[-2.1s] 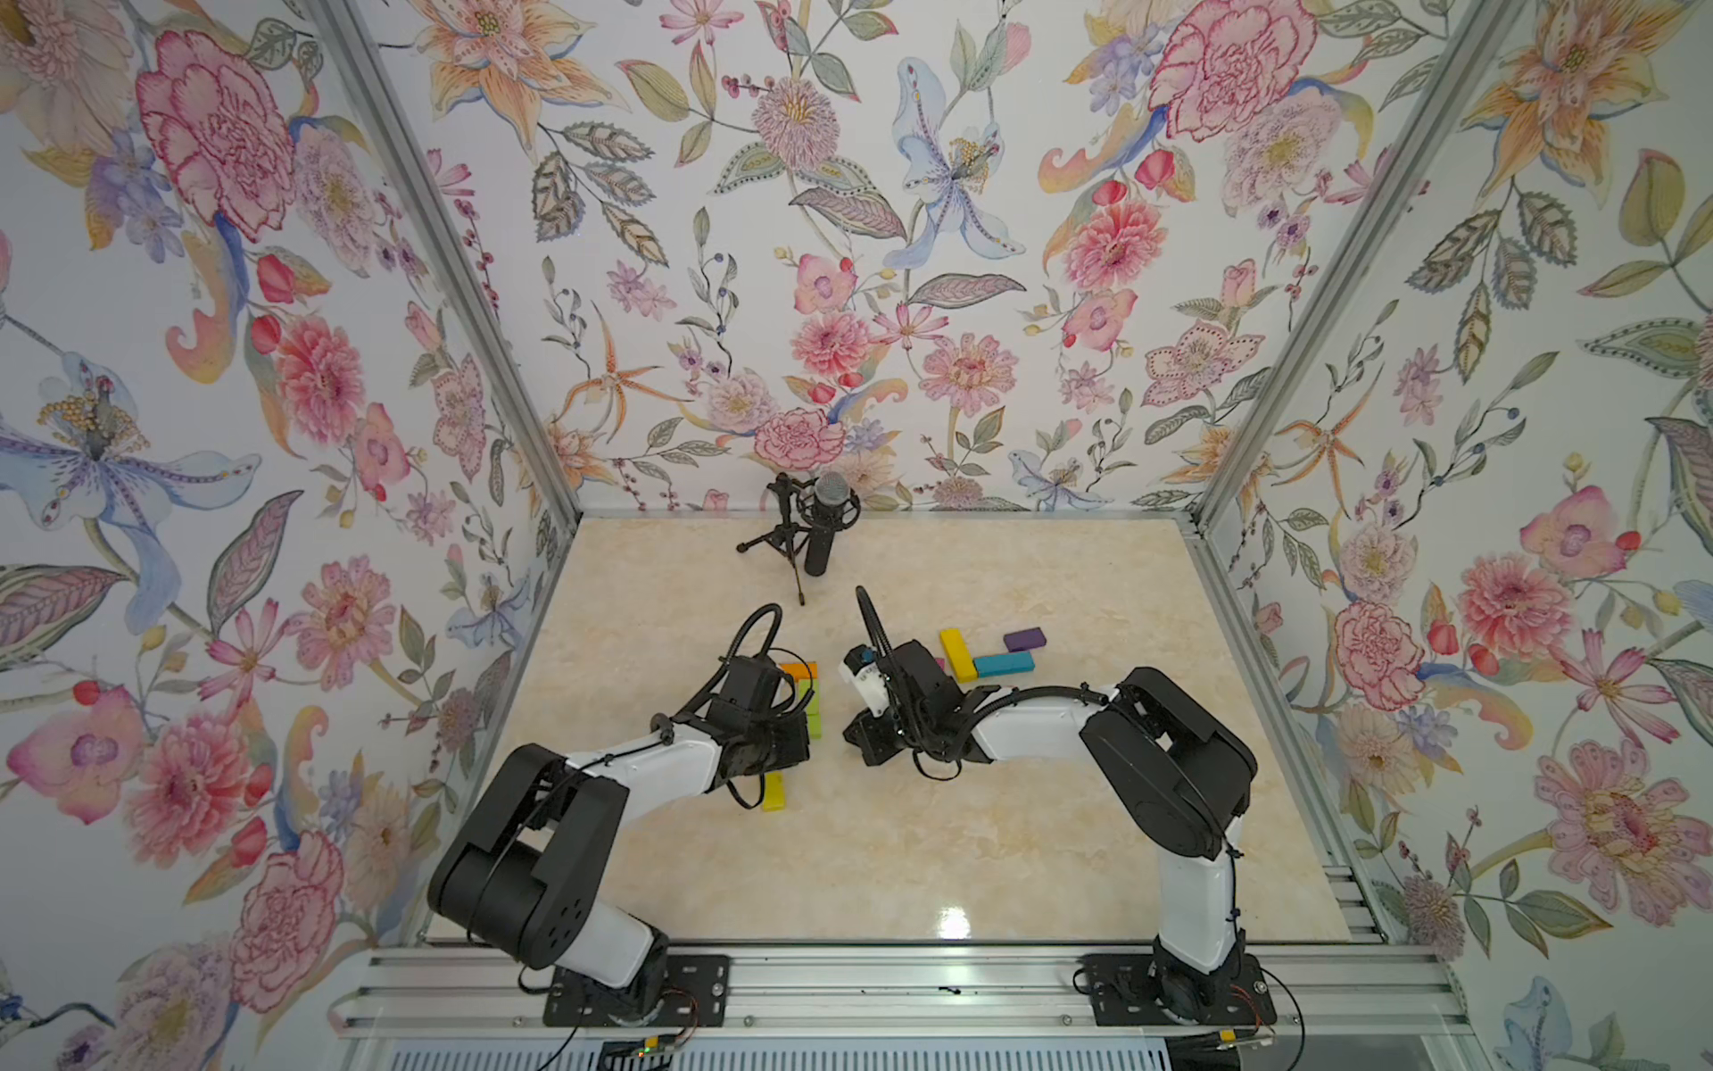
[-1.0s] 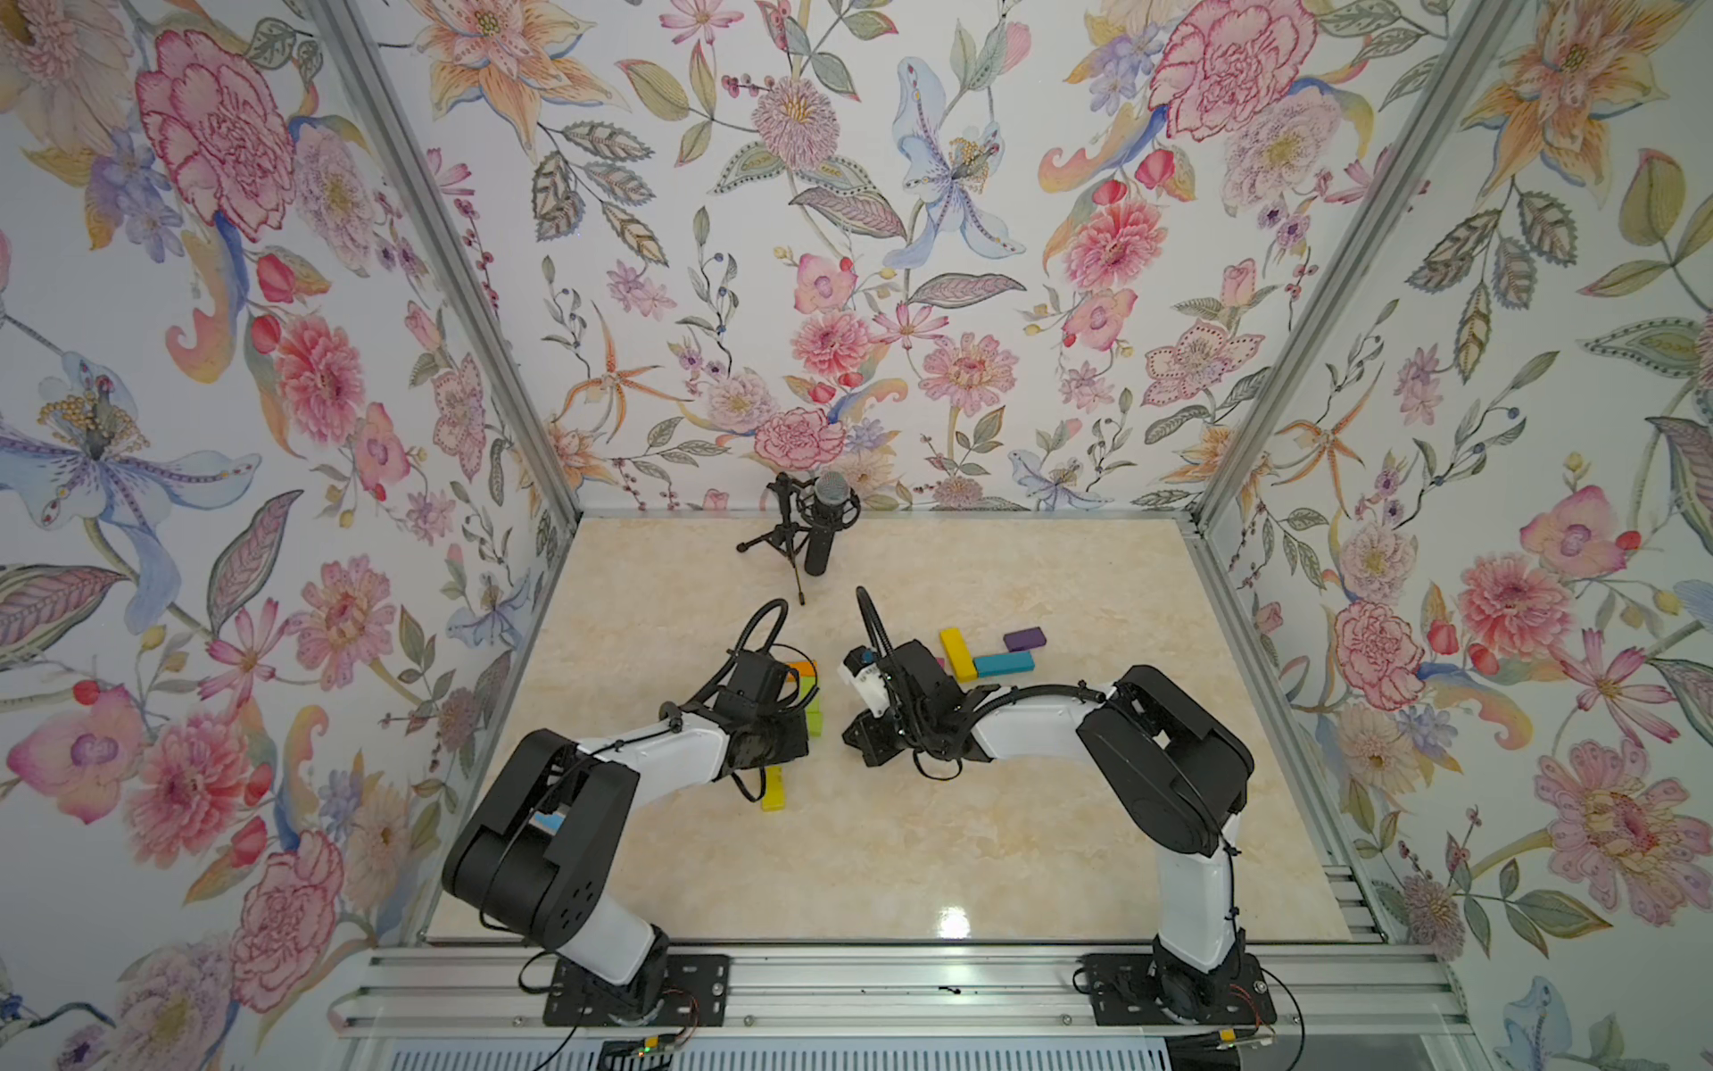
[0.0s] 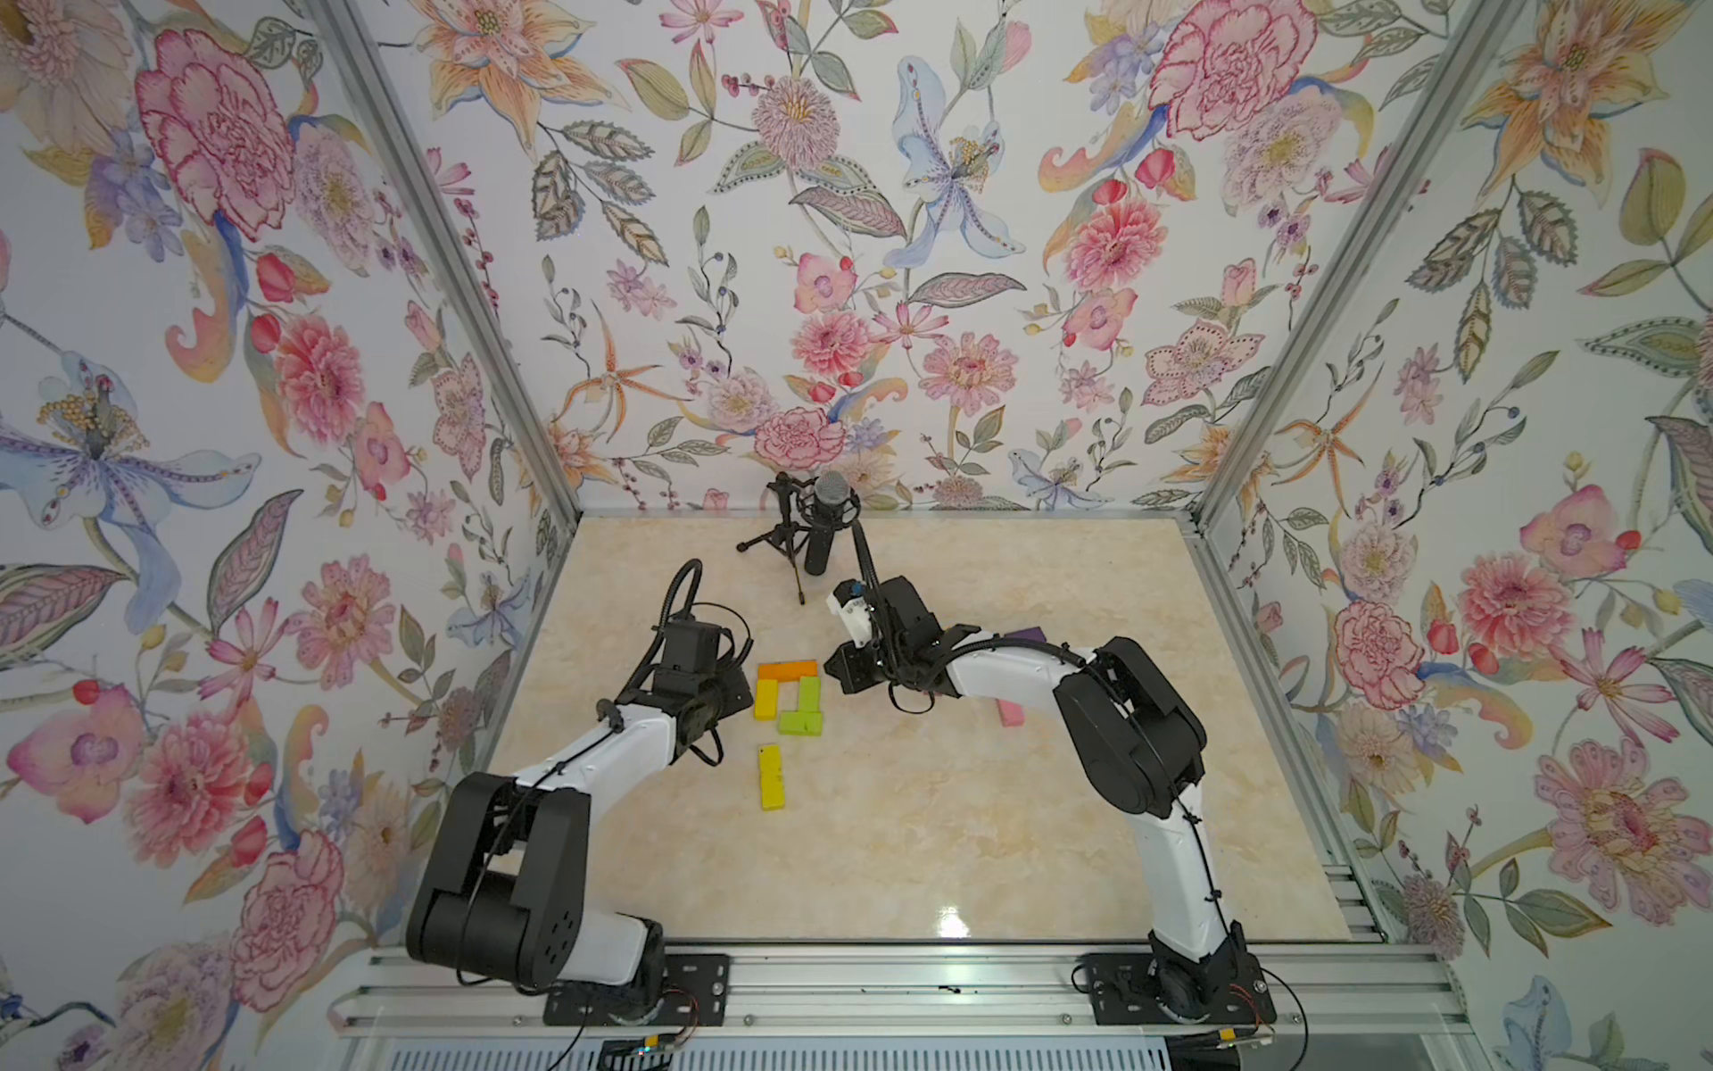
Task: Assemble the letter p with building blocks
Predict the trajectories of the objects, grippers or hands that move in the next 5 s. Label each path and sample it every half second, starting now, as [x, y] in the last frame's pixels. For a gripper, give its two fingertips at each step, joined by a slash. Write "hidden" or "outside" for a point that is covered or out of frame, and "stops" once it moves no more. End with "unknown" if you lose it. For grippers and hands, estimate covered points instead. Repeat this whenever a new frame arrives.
robot's left gripper: [732, 687]/[732, 687] [749, 663]/[749, 663] stops

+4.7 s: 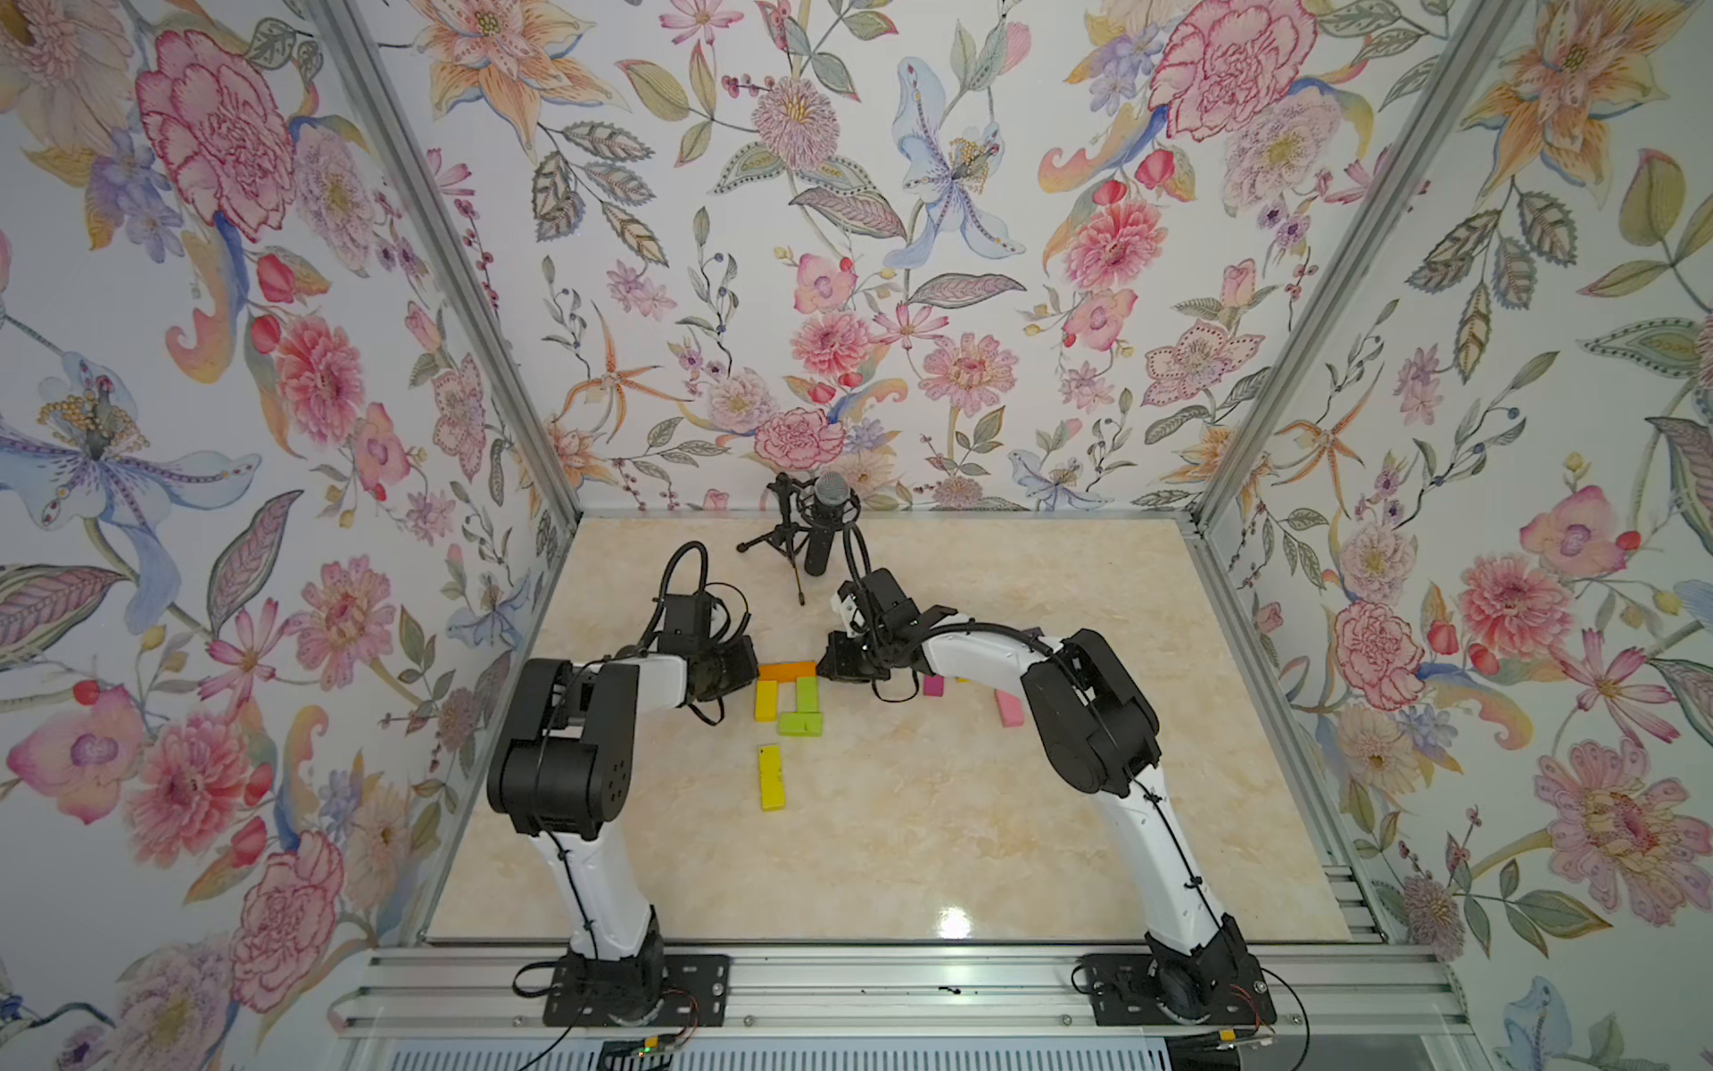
robot's left gripper: [755, 666]/[755, 666] [755, 666]/[755, 666] [737, 666]/[750, 660] [722, 649]/[735, 643] [740, 657]/[740, 657] [746, 663]/[746, 663] [754, 663]/[754, 663] [757, 666]/[757, 666] [758, 672]/[758, 672] [753, 673]/[753, 673] [752, 637]/[752, 637]

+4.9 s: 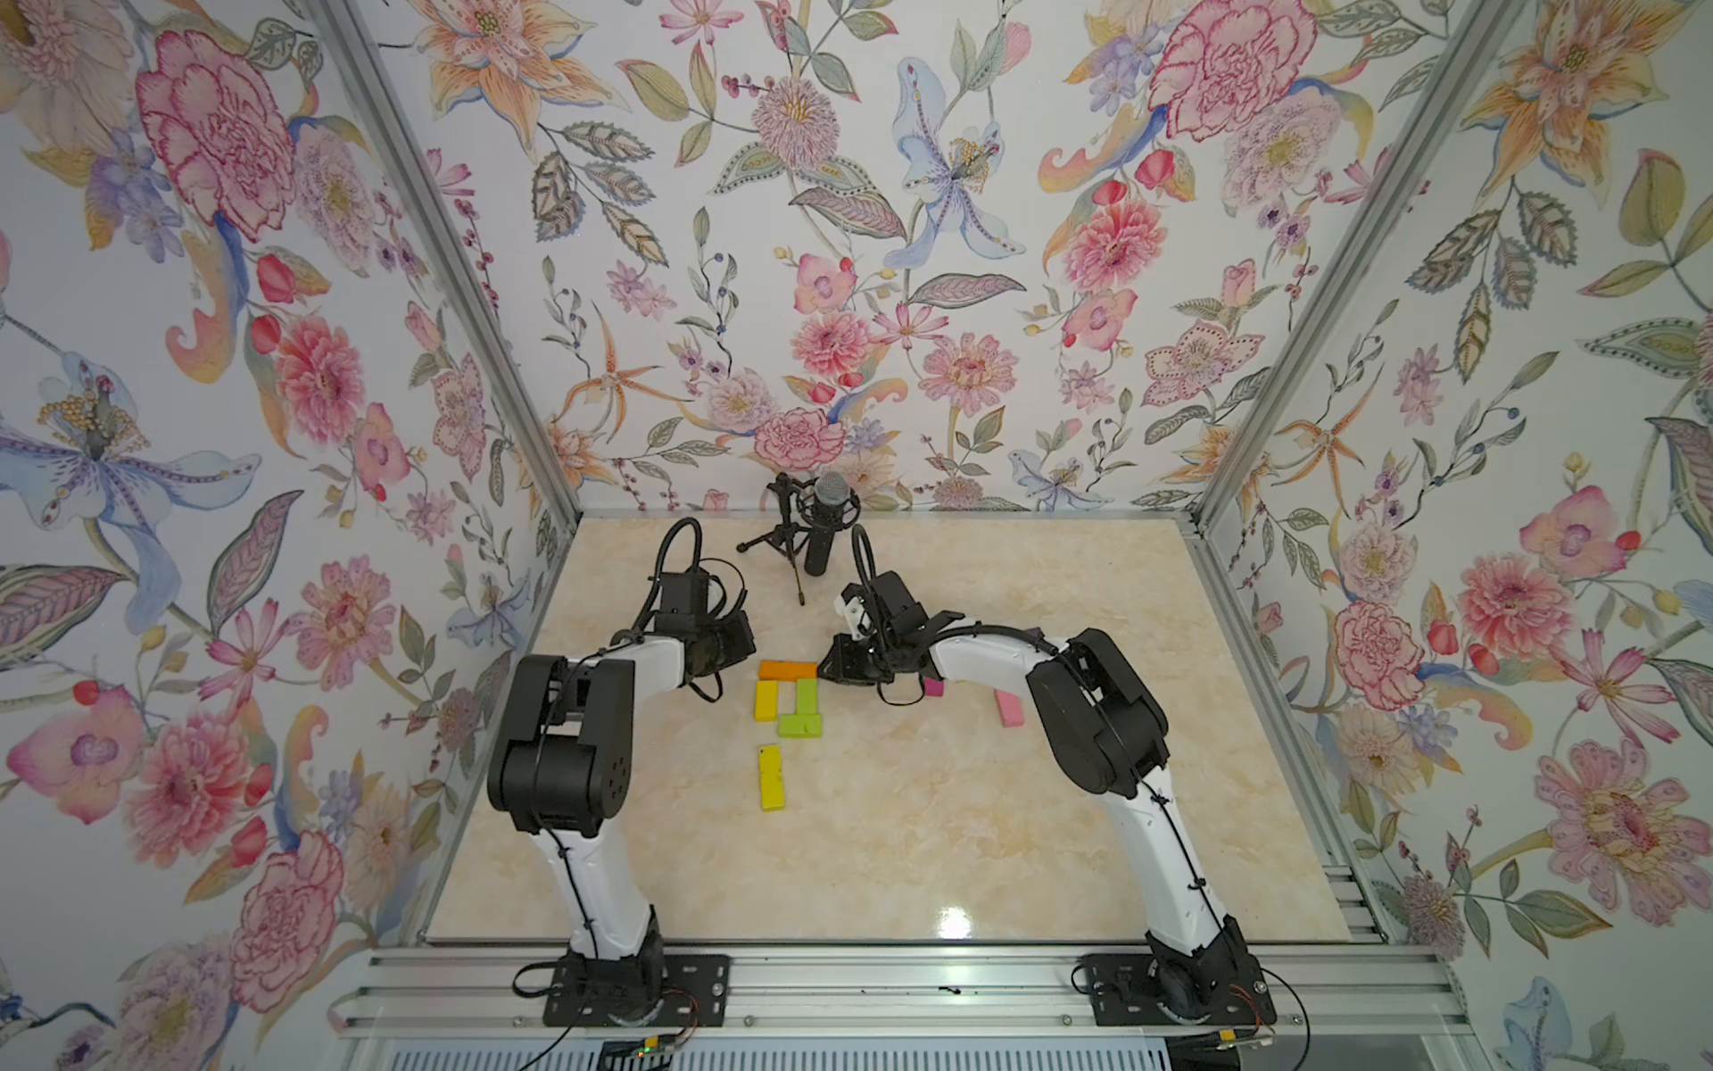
robot's left gripper: [749, 640]/[749, 640] [759, 641]/[759, 641] [764, 649]/[764, 649] [766, 650]/[766, 650] [766, 650]/[766, 650] [765, 653]/[765, 653] [764, 657]/[764, 656] [745, 650]/[758, 645] [704, 640]/[721, 633] [732, 718]/[733, 718] [747, 769]/[748, 769]
robot's right gripper: [818, 673]/[826, 673] [818, 674]/[826, 675] [819, 673]/[827, 674] [818, 674]/[826, 675] [818, 674]/[826, 675] [818, 674]/[827, 675] [818, 675]/[827, 676] [818, 672]/[831, 674] [864, 680]/[878, 682] [821, 754]/[838, 748] [808, 776]/[809, 775]

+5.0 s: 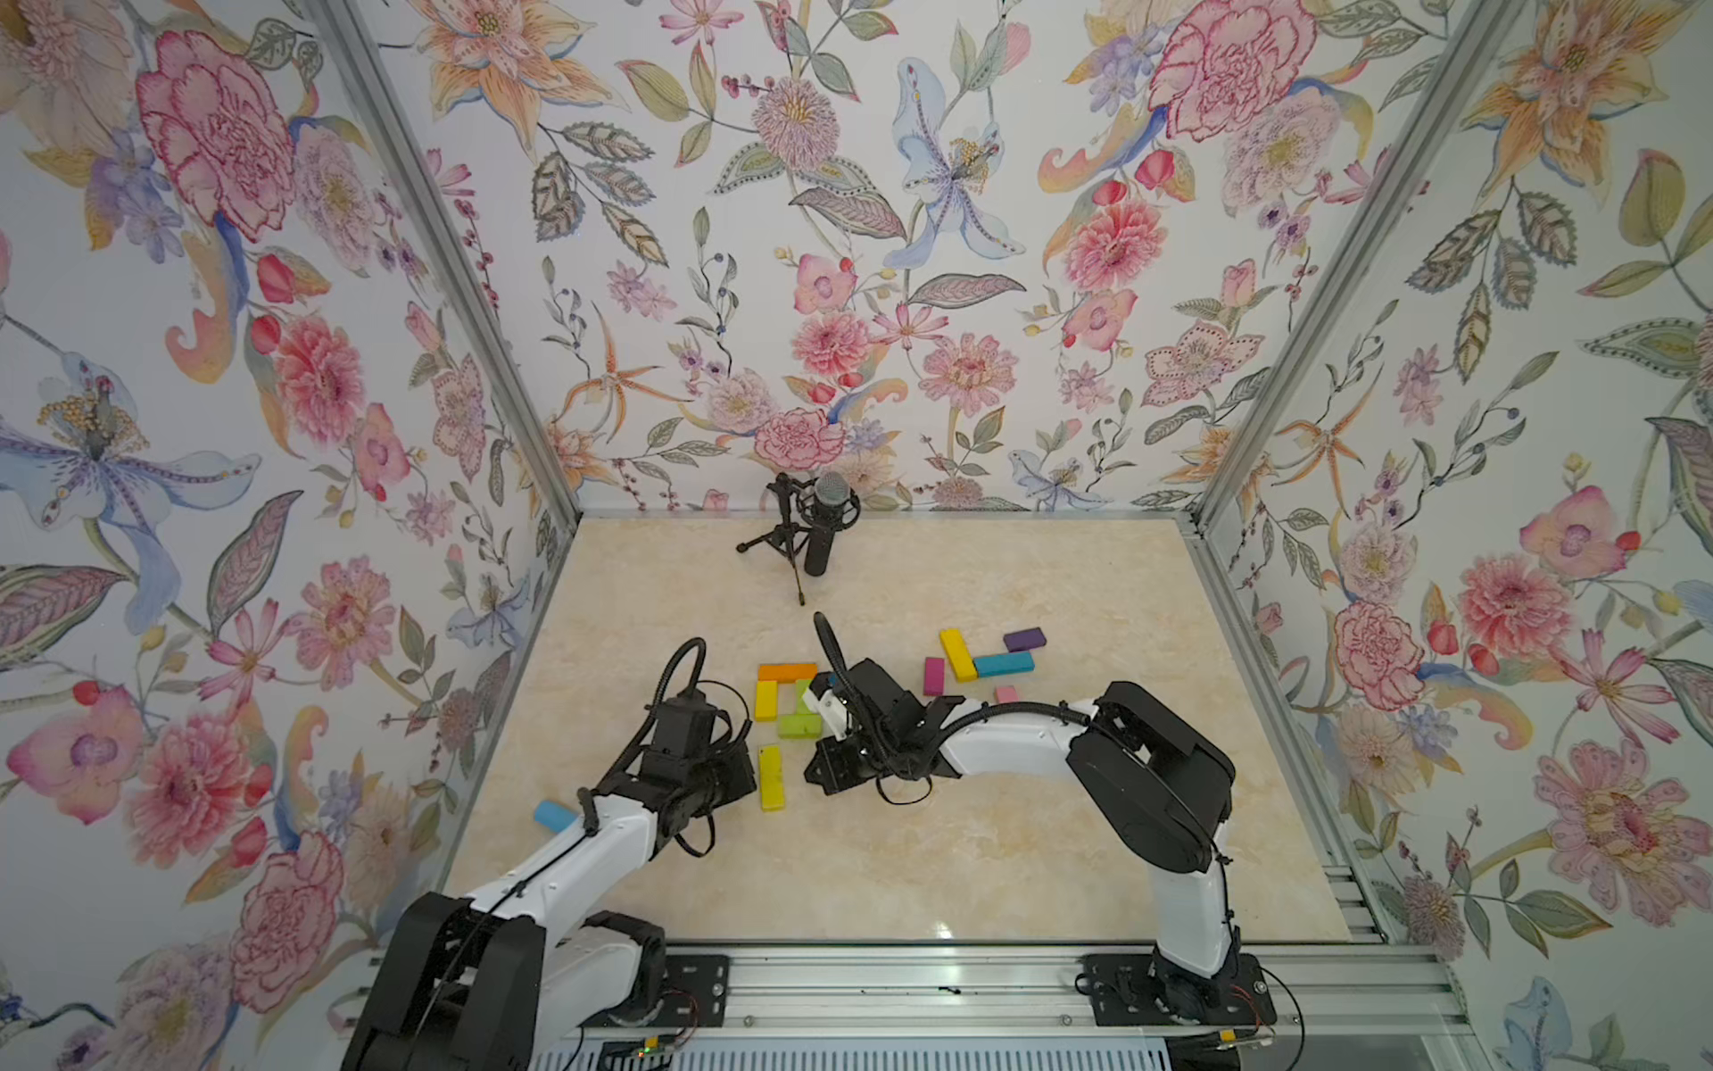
robot's left gripper: [747, 769]/[748, 769] [751, 780]/[751, 780] [755, 781]/[756, 781] [754, 782]/[754, 782] [749, 775]/[750, 775] [749, 771]/[749, 771] [734, 767]/[734, 767] [752, 789]/[752, 789] [751, 825]/[751, 825] [757, 813]/[757, 813] [757, 808]/[758, 808]
robot's right gripper: [808, 776]/[809, 775] [791, 786]/[792, 786] [783, 789]/[784, 789] [782, 784]/[782, 784] [781, 778]/[781, 778] [780, 769]/[780, 769] [781, 764]/[782, 764] [795, 790]/[795, 789] [800, 793]/[800, 792] [841, 754]/[841, 754] [874, 744]/[875, 744]

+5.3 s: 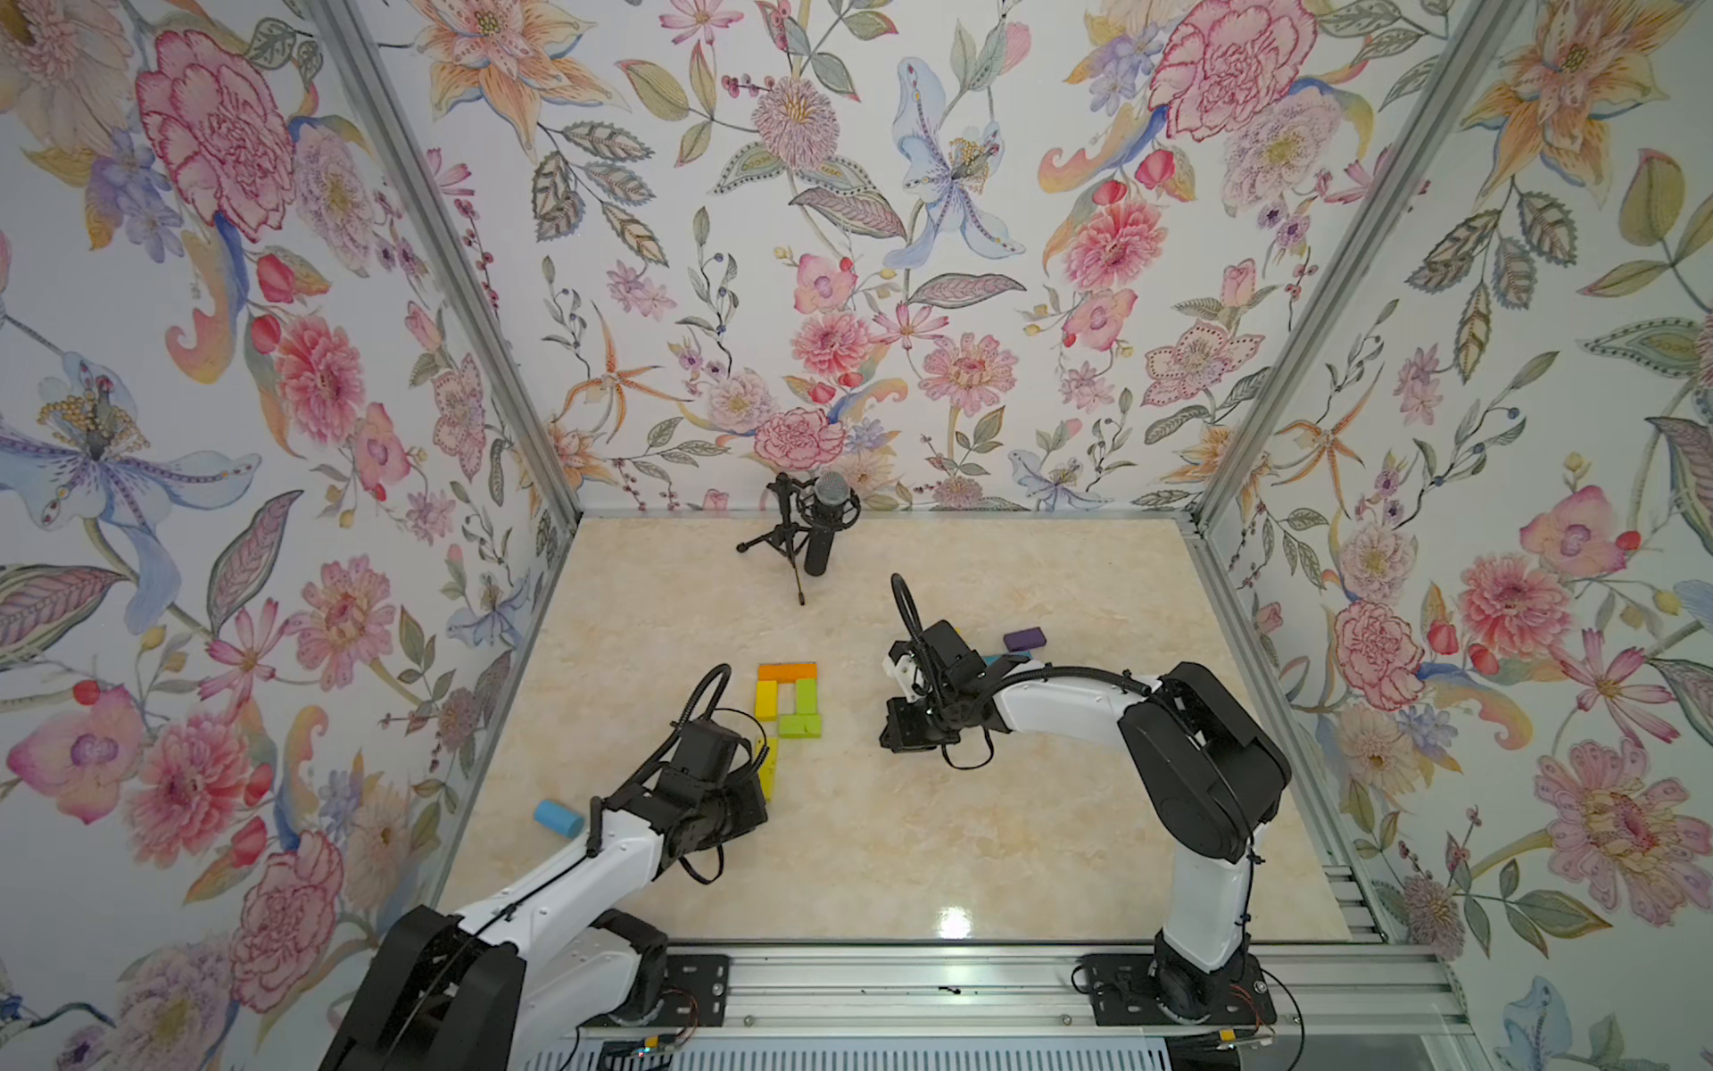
robot's left gripper: [757, 808]/[758, 808] [759, 805]/[760, 805] [762, 800]/[763, 800] [765, 795]/[765, 795] [766, 793]/[767, 792] [767, 791]/[767, 791] [767, 791]/[767, 790] [766, 788]/[767, 788] [767, 785]/[768, 785] [765, 785]/[765, 785] [748, 749]/[762, 744]

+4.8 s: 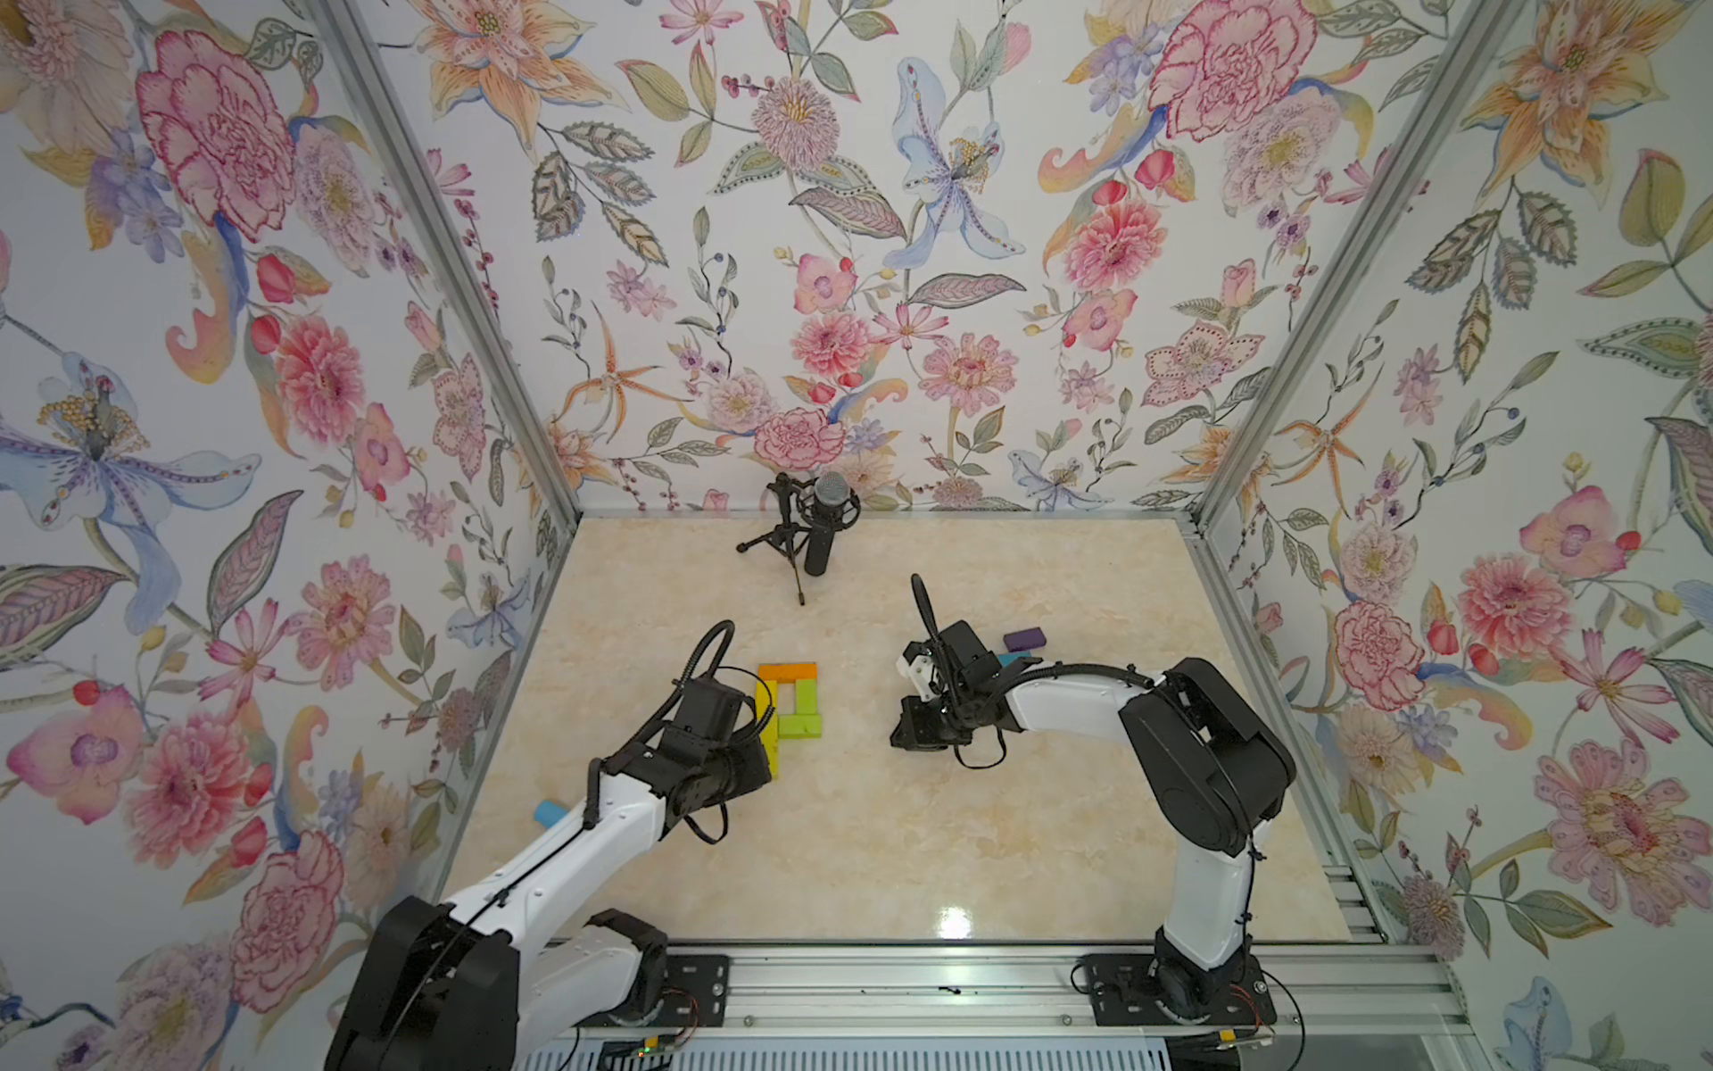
robot's left gripper: [753, 768]/[761, 764] [778, 691]/[807, 685] [863, 634]/[899, 631] [895, 610]/[934, 608] [894, 623]/[931, 619] [883, 623]/[920, 619] [865, 624]/[902, 619] [852, 631]/[889, 625] stops
robot's right gripper: [894, 741]/[894, 741] [904, 666]/[945, 666] [984, 633]/[1042, 643] [968, 616]/[1024, 618] [961, 634]/[1012, 627] [944, 647]/[992, 632] [943, 657]/[972, 647] stops

